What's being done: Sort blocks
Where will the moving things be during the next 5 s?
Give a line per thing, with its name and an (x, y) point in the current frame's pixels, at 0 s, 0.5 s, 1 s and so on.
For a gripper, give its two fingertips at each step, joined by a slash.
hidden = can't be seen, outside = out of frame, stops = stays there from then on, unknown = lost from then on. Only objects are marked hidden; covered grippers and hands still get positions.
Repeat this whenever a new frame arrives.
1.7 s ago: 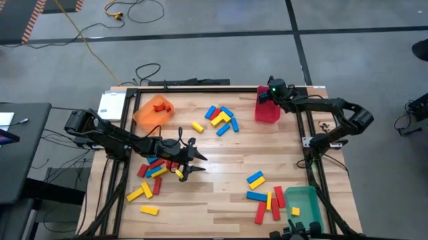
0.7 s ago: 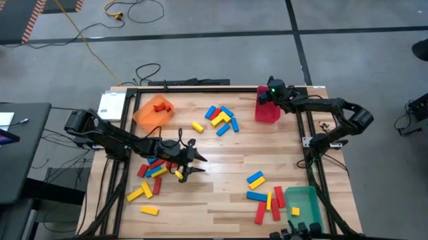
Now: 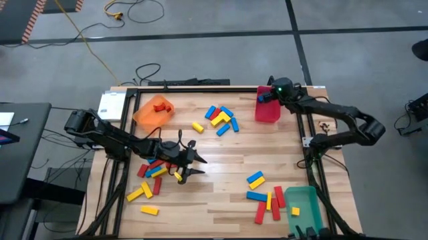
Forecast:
robot's left gripper: (207, 164)/(205, 173) (206, 165)/(204, 174) (202, 169)/(200, 177) (197, 175)/(195, 183) (197, 177)/(194, 186) (197, 177)/(194, 185) (200, 167)/(198, 175) (201, 161)/(199, 170) (198, 158)/(196, 166) (178, 148)/(178, 157) (160, 166)/(161, 174)
robot's right gripper: (273, 88)/(279, 86) (270, 89)/(276, 86) (258, 108)/(263, 104) (249, 136)/(252, 129) (245, 152)/(246, 145) (245, 155)/(246, 147) (245, 154)/(246, 147) (245, 154)/(246, 147) (242, 153)/(243, 146) (238, 161)/(238, 153) (237, 164)/(236, 153)

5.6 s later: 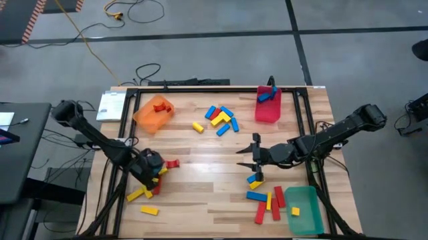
long yellow block: (159, 173) hidden hidden (165, 172) (166, 171) (170, 169) (189, 165) (203, 166) (206, 165) (212, 168) (239, 175)
robot's left gripper: (161, 167)/(162, 175) (165, 166)/(166, 172) (172, 168)/(173, 173) (165, 165)/(166, 175) (160, 167)/(162, 176) (165, 170)/(165, 173) (190, 165)/(190, 167) (202, 165)/(202, 167) (205, 164)/(205, 167) (206, 163)/(205, 167) (206, 157)/(205, 168)
robot's right gripper: (237, 164)/(237, 153) (237, 164)/(237, 154) (237, 168)/(236, 158) (234, 174)/(233, 164) (234, 174)/(233, 164) (231, 174)/(231, 163) (219, 175)/(218, 162) (207, 170)/(208, 157) (206, 166)/(207, 162) (209, 170)/(209, 168) (243, 178)/(243, 176)

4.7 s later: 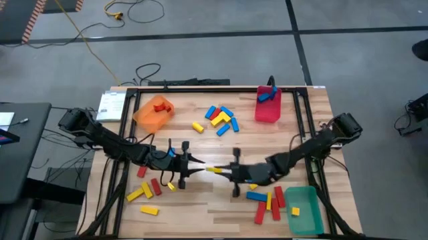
long yellow block: (214, 169) (255, 179) (289, 197) (293, 196) (297, 195) (299, 197) (299, 197) (297, 200) stops
robot's left gripper: (205, 162)/(205, 168) (205, 157)/(204, 167) (205, 157)/(204, 168) (205, 157)/(205, 167) (205, 156)/(205, 166) (205, 156)/(205, 166) (205, 156)/(205, 166) (205, 156)/(205, 166) (205, 156)/(205, 166) (204, 157)/(204, 168) (196, 162)/(195, 172)
robot's right gripper: (218, 172)/(219, 170) (262, 185)/(262, 183) (291, 200)/(291, 198) (296, 199)/(297, 197) (296, 197)/(296, 195) (296, 197)/(296, 195) (296, 197)/(296, 192) (294, 193)/(294, 186) (287, 188)/(287, 180) (260, 191)/(259, 182) (236, 178)/(234, 170)

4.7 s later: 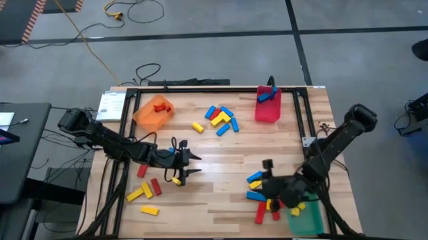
red arch block: hidden hidden hidden (179, 162) hidden hidden (186, 144) (174, 127) (163, 110) (159, 108) (158, 112)
robot's left gripper: (202, 160)/(201, 170) (191, 162)/(191, 172) (185, 149)/(187, 158) (184, 154)/(186, 162) (183, 157)/(186, 163) (194, 163)/(195, 168) (187, 130)/(189, 135) (161, 104)/(165, 107) (154, 107)/(157, 110) (151, 112)/(156, 116) (153, 112)/(158, 115)
robot's right gripper: (248, 188)/(247, 179) (232, 174)/(230, 165) (232, 168)/(231, 160) (232, 169)/(231, 161) (233, 171)/(232, 163) (233, 172)/(232, 164) (234, 174)/(233, 166) (234, 176)/(233, 168) stops

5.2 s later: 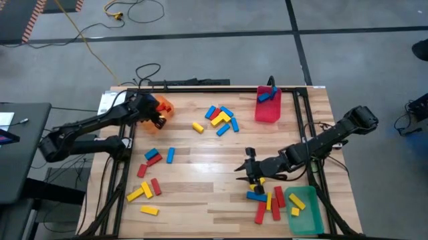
robot's left gripper: (156, 109)/(161, 113) (171, 115)/(175, 120) (184, 134)/(186, 140) (193, 147)/(193, 154) (197, 155)/(197, 162) (199, 161)/(198, 169) (202, 167)/(201, 174) (206, 170)/(205, 178) stops
robot's right gripper: (237, 180)/(236, 172) (236, 178)/(235, 169) (236, 170)/(235, 161) (238, 179)/(238, 170) (245, 195)/(243, 186) (248, 212)/(248, 204) (253, 214)/(253, 207) (256, 214)/(257, 207) (263, 213)/(264, 207) (262, 210)/(263, 204) (256, 204)/(258, 196)

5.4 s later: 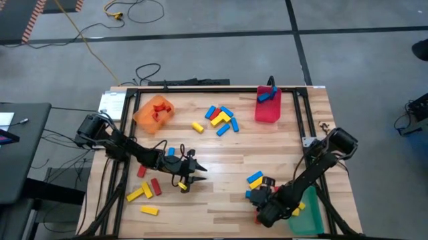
long blue block: (255, 195) (256, 194) (256, 194) (256, 194) (252, 194) (246, 193) hidden (263, 104) (264, 105) (264, 108) (262, 110)
robot's right gripper: (256, 203)/(258, 194) (257, 198)/(259, 188) (255, 198)/(257, 188) (255, 199)/(257, 189) (254, 196)/(255, 190) (245, 181)/(245, 175) (252, 119)/(255, 114) (264, 101)/(268, 97) (268, 108)/(272, 105) (265, 112)/(269, 108) (263, 113)/(270, 106)

